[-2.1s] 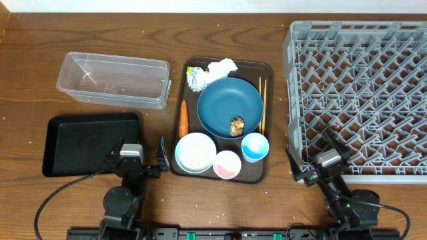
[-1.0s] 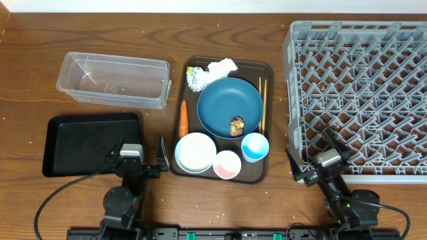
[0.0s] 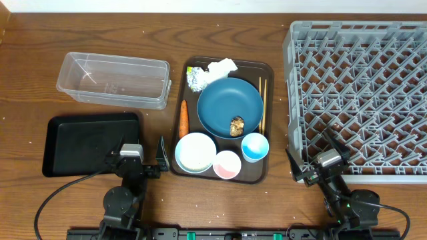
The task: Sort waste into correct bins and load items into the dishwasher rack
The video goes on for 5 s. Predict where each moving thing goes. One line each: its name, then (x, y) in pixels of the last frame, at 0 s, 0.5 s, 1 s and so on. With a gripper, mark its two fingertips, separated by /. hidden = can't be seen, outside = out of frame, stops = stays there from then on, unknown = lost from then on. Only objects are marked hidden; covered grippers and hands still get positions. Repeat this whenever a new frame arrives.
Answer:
pink cup: (227, 165) (227, 165) (227, 165) (227, 165) (227, 165) (227, 165) (227, 165) (227, 165) (226, 164) (223, 160) (236, 125)
left gripper: (162, 136)/(123, 137) (162, 136)/(123, 137) (162, 136)/(123, 137) (162, 136)/(123, 137) (175, 126)/(149, 127) (189, 115)/(177, 117) (206, 123)/(202, 125) (221, 151)/(214, 151) (224, 162)/(216, 158) (219, 156)/(214, 154) (223, 122)/(219, 125)
right gripper: (286, 149)/(325, 131) (286, 149)/(325, 131) (286, 149)/(325, 131) (286, 149)/(325, 131) (284, 140)/(310, 127) (282, 130)/(294, 123) (285, 124)/(289, 120) (292, 125)/(295, 120) (293, 125)/(296, 120) (293, 125)/(296, 120) (268, 122)/(284, 103)

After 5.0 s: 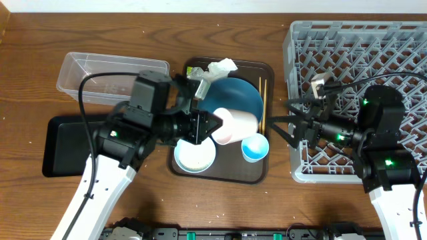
pink cup: (236, 125) (248, 133) (274, 123) (349, 110) (397, 119) (390, 122) (388, 120) hidden hidden hidden hidden
light blue cup: (255, 147) (255, 147) (255, 147) (255, 147) (255, 147) (255, 147) (254, 147) (251, 145) (249, 144) (244, 132) (242, 120)
left gripper: (223, 122)/(219, 125) (236, 126)/(233, 128) (236, 123)/(232, 130) (240, 120)/(235, 123) (239, 121)/(235, 123) (238, 121)/(234, 123) (238, 124)/(234, 125) (241, 132)/(235, 132) (243, 141)/(237, 138) (236, 130)/(233, 129) (232, 115)/(229, 117)
right gripper: (268, 122)/(284, 103) (248, 155)/(262, 117) (271, 138)/(287, 112) (338, 120)/(355, 103) (382, 125)/(396, 109) (389, 127)/(392, 108) (391, 124)/(382, 103) (363, 112)/(361, 100) (336, 101)/(340, 97) (315, 110)/(320, 100) (265, 126)/(274, 104)

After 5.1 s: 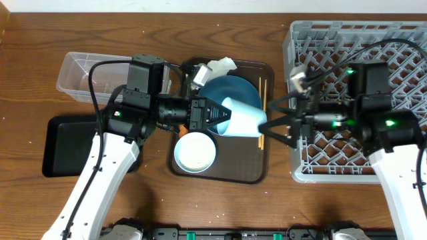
light blue cup: (242, 119) (249, 116) (316, 93) (422, 112) (425, 133) (423, 138) hidden hidden hidden hidden hidden
dark blue plate: (229, 106) (229, 106) (229, 106) (229, 106) (229, 106) (229, 106) (229, 106) (229, 106) (229, 106) (229, 107) (189, 119)
brown food scrap: hidden hidden (236, 124) (236, 124) (236, 124) (236, 124) (236, 124) (236, 124) (236, 124) (236, 125) (202, 133)
left gripper: (232, 113)/(228, 115) (232, 113)/(228, 117) (243, 114)/(238, 115) (243, 114)/(238, 115) (243, 114)/(238, 115) (239, 110)/(234, 112) (207, 112)/(203, 114) (209, 111)/(200, 111) (210, 110)/(198, 109) (206, 111)/(199, 109) (168, 124)/(162, 123)
right gripper: (259, 129)/(268, 105) (249, 132)/(264, 107) (311, 105)/(326, 92) (414, 117)/(417, 101) outside outside (342, 81)/(346, 72) (317, 91)/(321, 85) (314, 95)/(318, 90) stops

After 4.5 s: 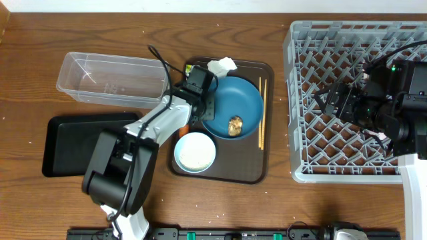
dark blue plate: (230, 108) (186, 120) (134, 134) (77, 139) (62, 135) (60, 134) (99, 115) (166, 85) (218, 101) (266, 79) (372, 30)
brown food scrap: (235, 126) (199, 134) (154, 143) hidden hidden hidden hidden hidden hidden hidden hidden
left gripper: (206, 111)/(201, 109) (165, 125)/(160, 124) (112, 137)/(108, 138) (54, 144)/(55, 146) (41, 143)/(44, 145) (38, 138)/(41, 140) (77, 125)/(78, 127) (145, 103)/(142, 107) (179, 110)/(175, 112) (218, 99)/(209, 116) (218, 100)/(209, 116)
right gripper: (314, 97)/(318, 92) (314, 97)/(318, 92) (314, 97)/(318, 91) (315, 87)/(319, 82) (316, 80)/(320, 75) (316, 79)/(320, 74) (301, 84)/(306, 80) (277, 94)/(282, 91) (245, 111)/(250, 109) (294, 87)/(298, 84) (388, 55)/(393, 53)

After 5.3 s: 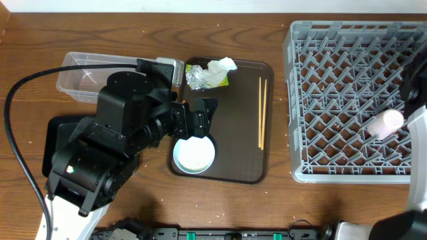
dark blue plate: hidden hidden hidden (408, 60) (405, 61) (402, 62) stops
wooden chopstick: (260, 112) (260, 112) (260, 112) (260, 112) (260, 112) (260, 112) (260, 112) (260, 112) (260, 112) (264, 105) (273, 92)
left gripper: (218, 100)/(209, 117) (217, 102)/(209, 118) (216, 103)/(209, 119) (216, 104)/(209, 120) (215, 106)/(208, 121) (206, 115)/(199, 126) (191, 128)/(185, 133) (179, 138)/(174, 139) (182, 139)/(174, 139) stops
right gripper: (414, 67)/(419, 65) (412, 67)/(418, 65) (404, 60)/(409, 58) (395, 59)/(400, 58) (388, 63)/(396, 61) (350, 75)/(360, 73) (291, 94)/(302, 92) (245, 109)/(256, 107) (253, 107)/(260, 107) (262, 101)/(266, 101) (270, 92)/(275, 92)

